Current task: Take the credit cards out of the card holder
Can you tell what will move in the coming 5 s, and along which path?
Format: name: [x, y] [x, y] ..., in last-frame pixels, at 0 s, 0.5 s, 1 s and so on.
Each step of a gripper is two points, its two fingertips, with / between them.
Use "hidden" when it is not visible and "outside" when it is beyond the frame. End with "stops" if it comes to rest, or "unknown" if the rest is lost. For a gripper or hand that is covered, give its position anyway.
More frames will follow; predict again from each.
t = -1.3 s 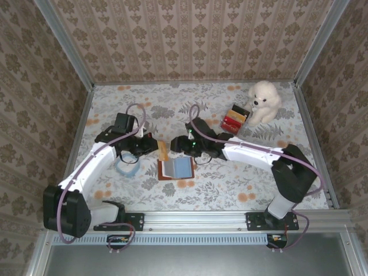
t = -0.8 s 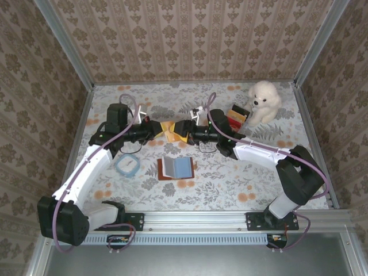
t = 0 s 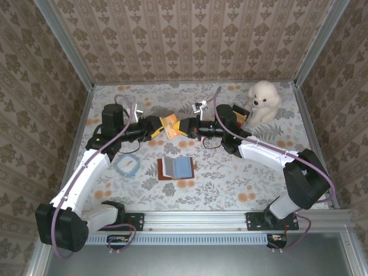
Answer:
orange credit card: [171, 126] [202, 106] [228, 109] [235, 114] [235, 115] stops
robot's left gripper: [163, 128]/[165, 124] [139, 135]/[151, 125] [130, 135]/[146, 126] [130, 136]/[146, 126] [130, 137]/[146, 128] [131, 138]/[147, 129] [126, 139]/[143, 130] [108, 129]/[129, 122] [97, 144]/[118, 137] [101, 140]/[122, 136] [106, 137]/[126, 134]
robot's right gripper: [174, 127]/[174, 127] [205, 107]/[205, 107] [232, 106]/[232, 106] [235, 113]/[235, 112] [237, 112]/[237, 111] [236, 114]/[238, 111] [235, 111]/[241, 104] [250, 103]/[274, 99] [255, 131]/[277, 133] [250, 129]/[270, 131] [247, 128]/[267, 128]

